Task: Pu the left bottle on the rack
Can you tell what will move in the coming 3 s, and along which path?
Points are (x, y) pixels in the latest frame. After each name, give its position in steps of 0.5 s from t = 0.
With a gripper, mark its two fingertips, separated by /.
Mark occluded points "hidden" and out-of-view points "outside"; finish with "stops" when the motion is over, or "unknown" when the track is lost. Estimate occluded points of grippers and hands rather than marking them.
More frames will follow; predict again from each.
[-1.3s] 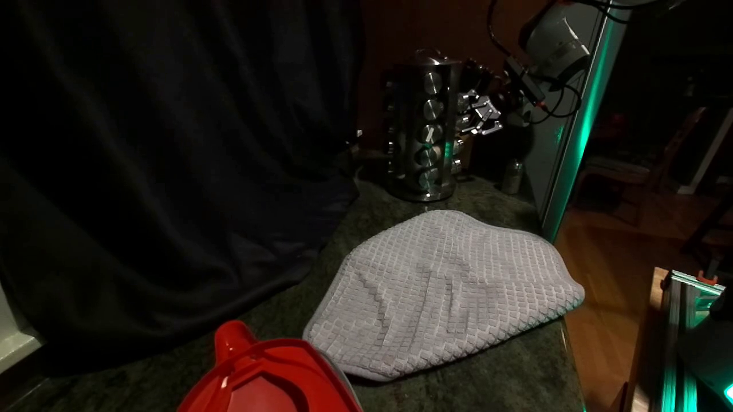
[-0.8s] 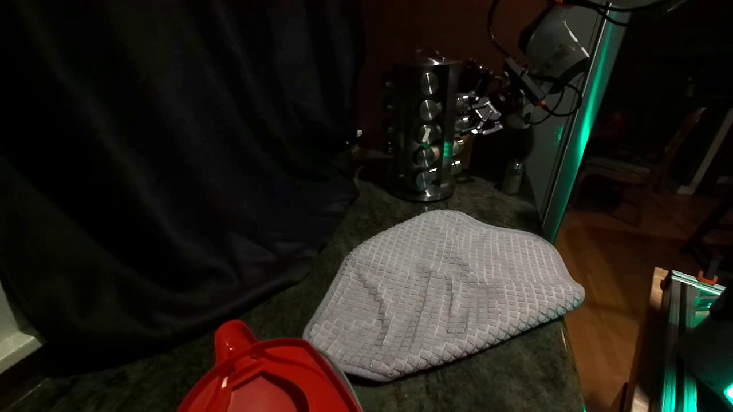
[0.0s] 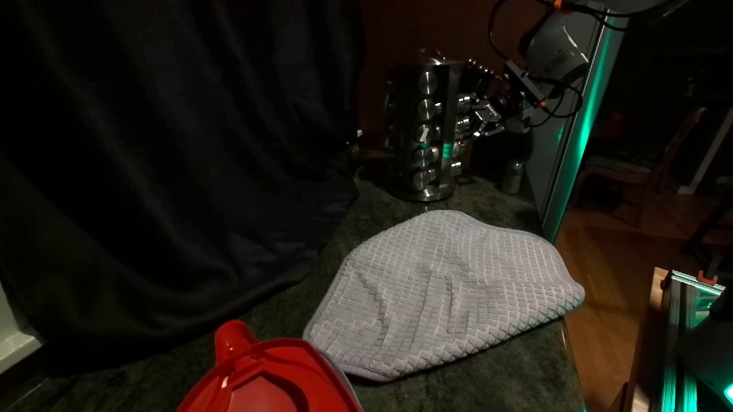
robot gripper: (464, 135)/(458, 118) (471, 139)/(457, 114) (480, 134)/(460, 105) (497, 125)/(475, 97) (526, 112)/(502, 79) (541, 99)/(526, 71) (557, 86)/(549, 63)

